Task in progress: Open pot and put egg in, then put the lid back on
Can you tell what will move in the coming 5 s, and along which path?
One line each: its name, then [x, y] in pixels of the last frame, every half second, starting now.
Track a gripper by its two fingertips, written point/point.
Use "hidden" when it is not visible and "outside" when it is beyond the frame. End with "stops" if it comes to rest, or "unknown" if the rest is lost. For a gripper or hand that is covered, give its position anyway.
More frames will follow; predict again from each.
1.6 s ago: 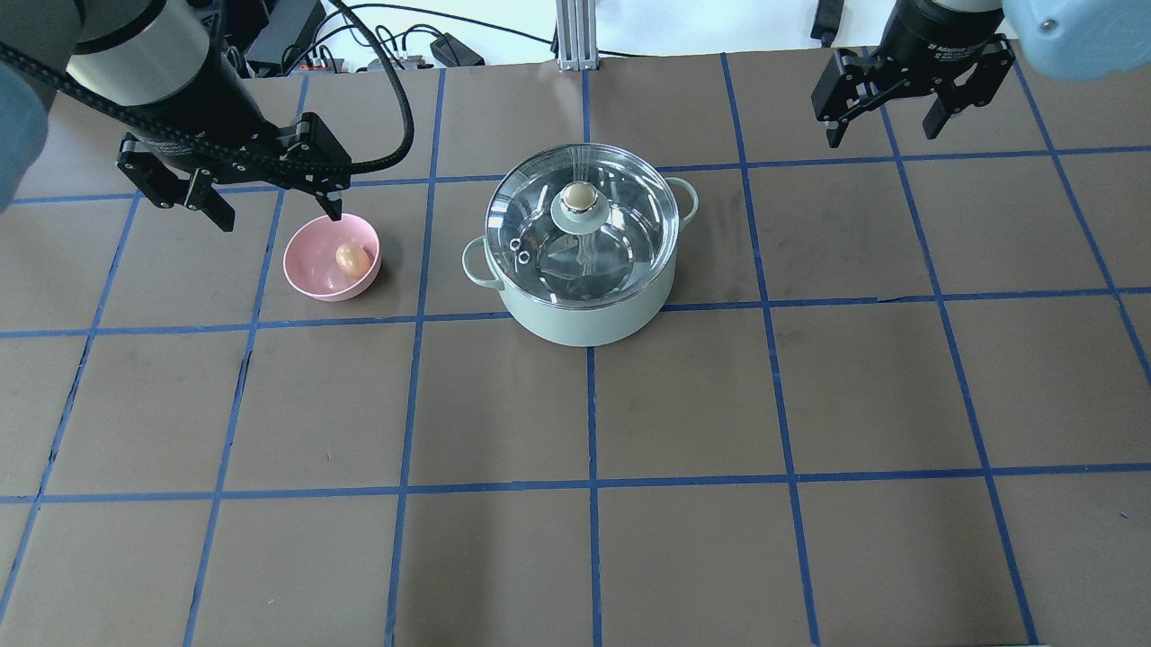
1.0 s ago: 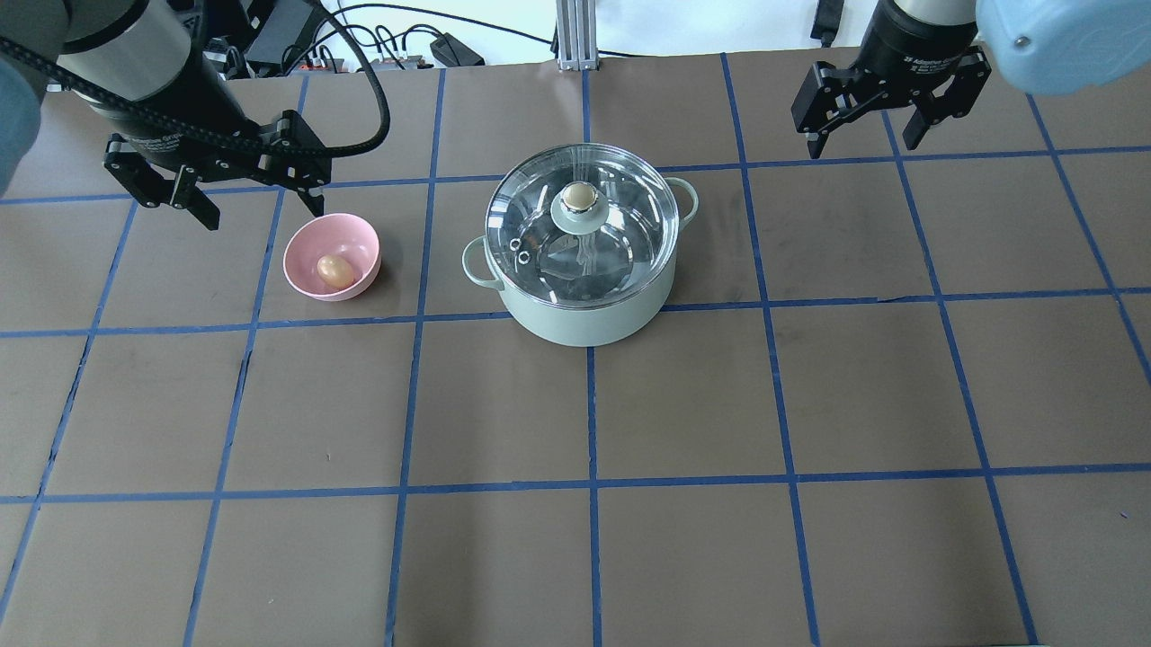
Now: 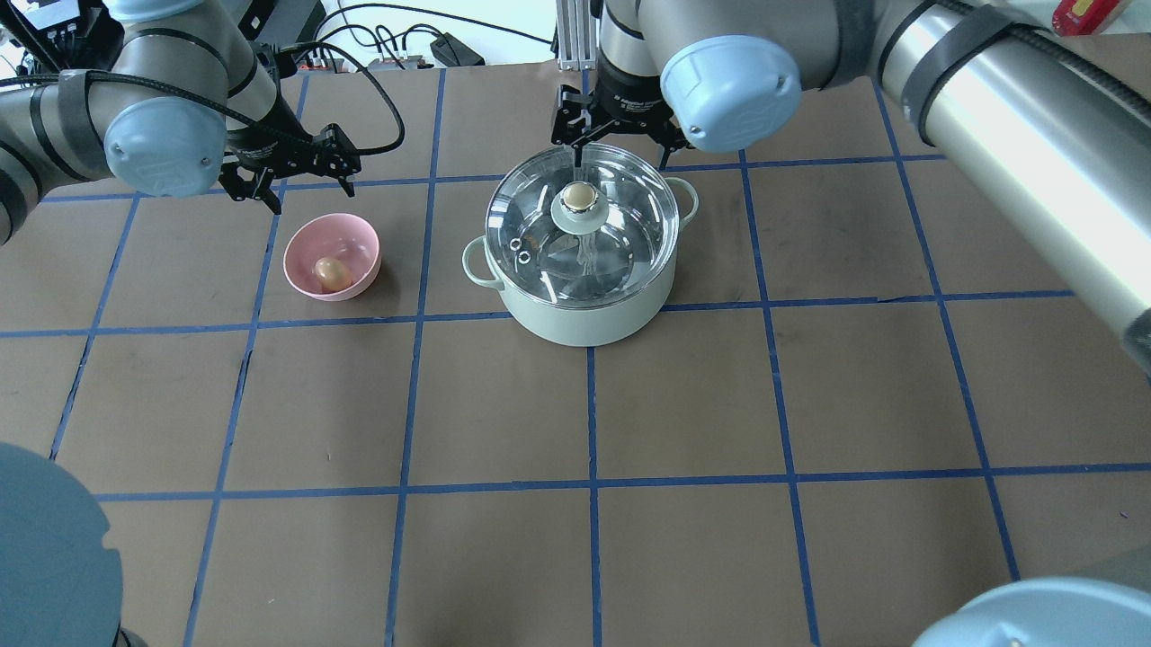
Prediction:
glass pot lid: [583, 225] [583, 225] [584, 223] [586, 221] [682, 181] [773, 167] [854, 165] [893, 167] stops
brown egg: [331, 273] [343, 261] [343, 261] [331, 273] [339, 262] [339, 264] [334, 270] [336, 271] [337, 269] [322, 251] [349, 224]
robot's left gripper: [283, 208]/[350, 192] [294, 231]/[355, 209] [304, 248]/[362, 224] [309, 264]/[366, 240] [309, 268]/[361, 247] [310, 273]/[361, 252] [316, 279]/[366, 260] [318, 280]/[364, 262] [328, 278]/[357, 267] [316, 261]/[346, 249] [288, 215]/[323, 203]
robot's right gripper: [584, 163]/[661, 167] [549, 195]/[620, 200] [559, 207]/[599, 209] [563, 197]/[603, 199] [654, 153]/[697, 152] [798, 132]/[841, 127] [875, 137]/[917, 130] [876, 145]/[917, 137] [875, 151]/[916, 142] stops

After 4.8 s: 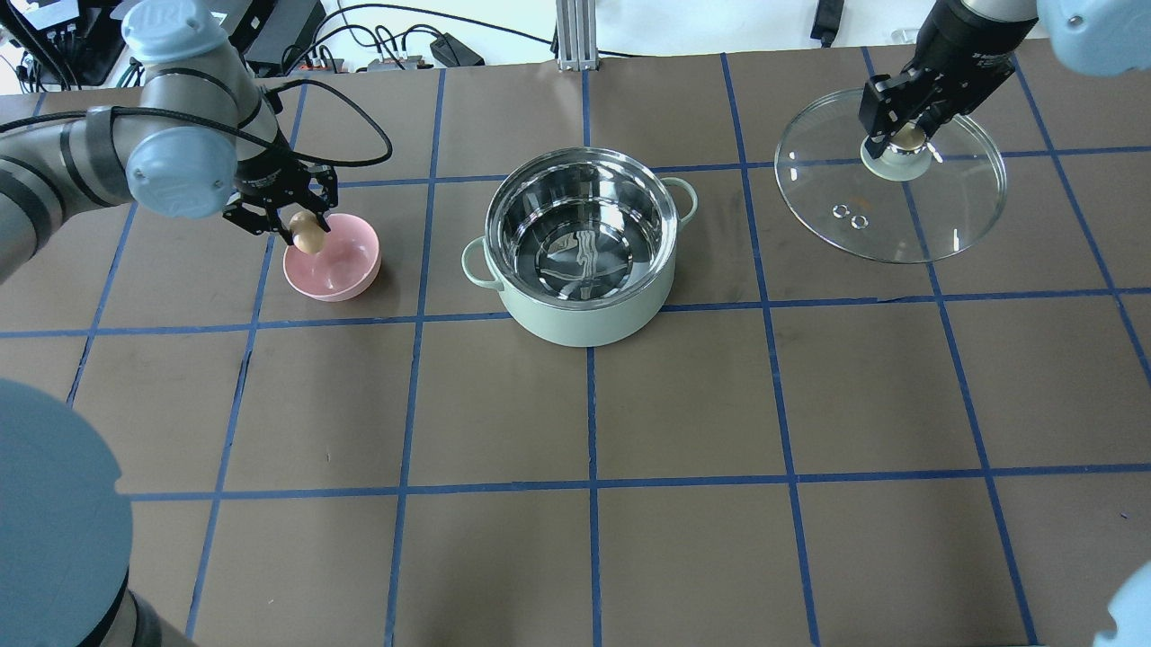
glass pot lid: [890, 174] [893, 174] [897, 173] [898, 173] [897, 176] [893, 177] [891, 176] [890, 174] [874, 167] [746, 165] [646, 200]
brown egg: [308, 234] [391, 213] [475, 193] [546, 186] [575, 216] [607, 244] [623, 254] [633, 257] stops
robot's left gripper: [292, 237]/[323, 225] [333, 193]/[370, 184] [450, 168]/[488, 162] [531, 187]/[567, 180] [562, 219]/[595, 210] [591, 250]/[623, 241] [596, 262]/[642, 249] [569, 246]/[638, 227] [432, 195]/[501, 173] [274, 169]/[357, 151] [220, 166]/[313, 148]
robot's right gripper: [875, 155]/[914, 146] [875, 156]/[915, 147] [882, 155]/[922, 143] [882, 156]/[921, 144] [880, 159]/[918, 148] [877, 160]/[916, 149] [875, 158]/[913, 147] [874, 156]/[913, 146] [855, 149]/[896, 139] [714, 141]/[758, 136] [597, 173]/[640, 171]

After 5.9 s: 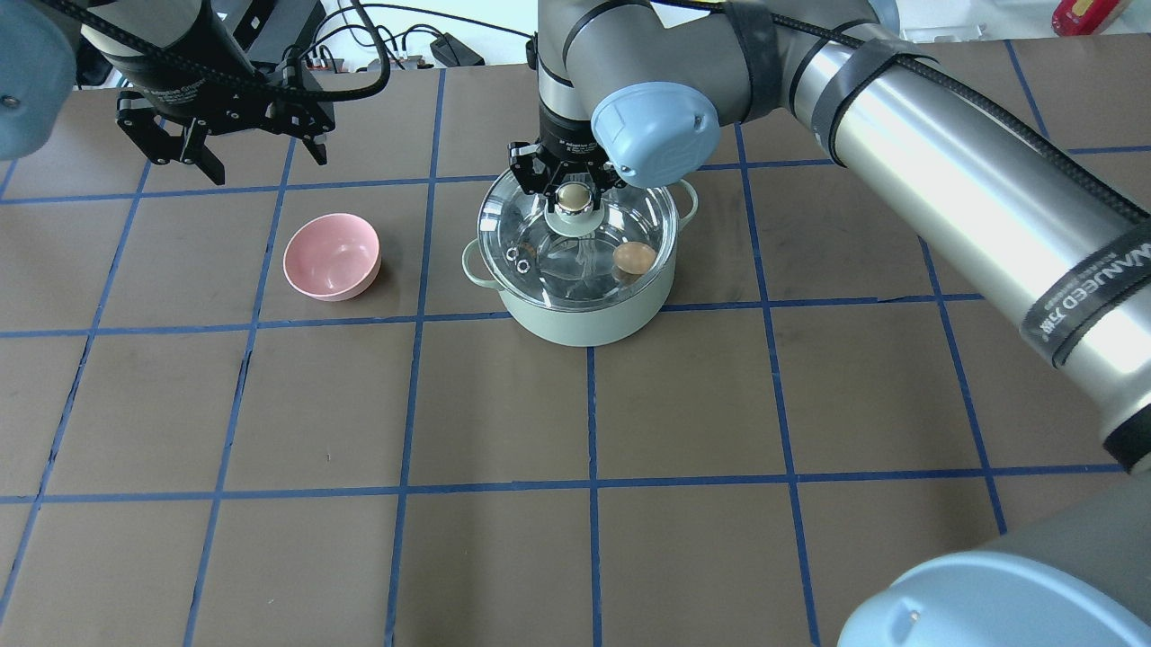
robot's left gripper: [228, 177]/[320, 158] [233, 184]/[325, 166] [239, 195]/[330, 177] [243, 200]/[333, 183] [243, 201]/[333, 183] [244, 201]/[334, 183] [243, 196]/[333, 179] [274, 194]/[365, 183] [277, 187]/[370, 178] stops
robot's right gripper: [555, 210]/[594, 207] [557, 218]/[595, 214] [556, 215]/[594, 212] [561, 210]/[599, 206] [562, 208]/[600, 204] [561, 210]/[599, 206] [559, 206]/[597, 202] [560, 211]/[597, 206] [558, 195]/[616, 189] [653, 159]/[734, 158] [826, 133]/[918, 131]

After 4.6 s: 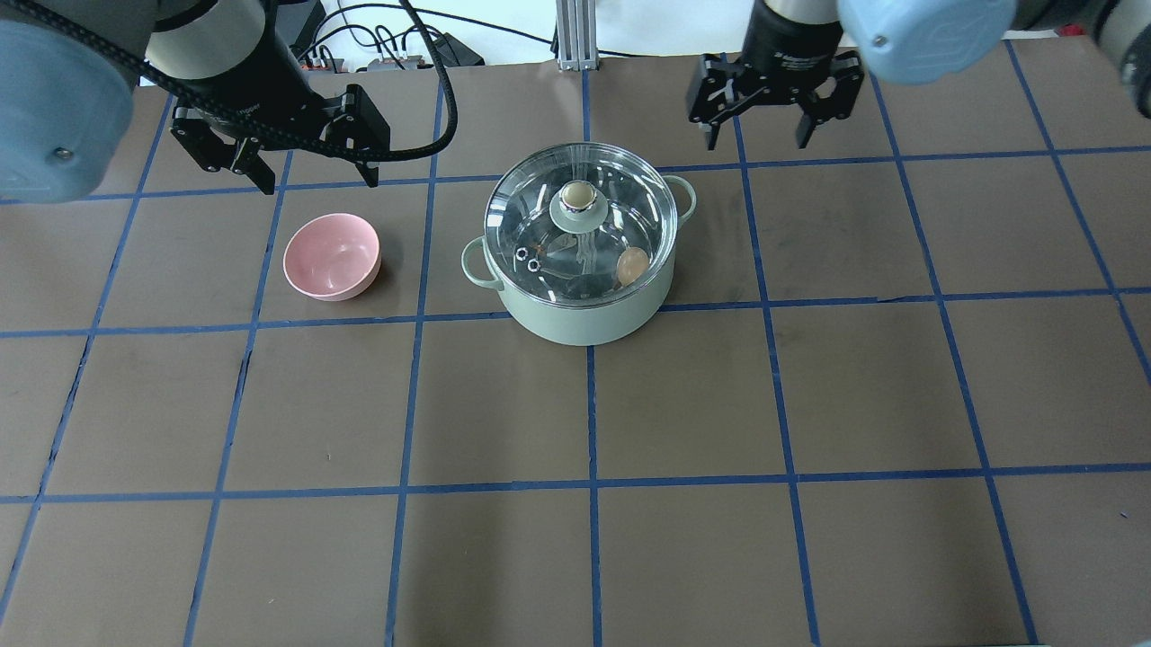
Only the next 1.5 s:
robot's right gripper: [704, 149]/[787, 148] [838, 134]/[932, 132] [821, 146]/[914, 145] [810, 156]/[902, 156]

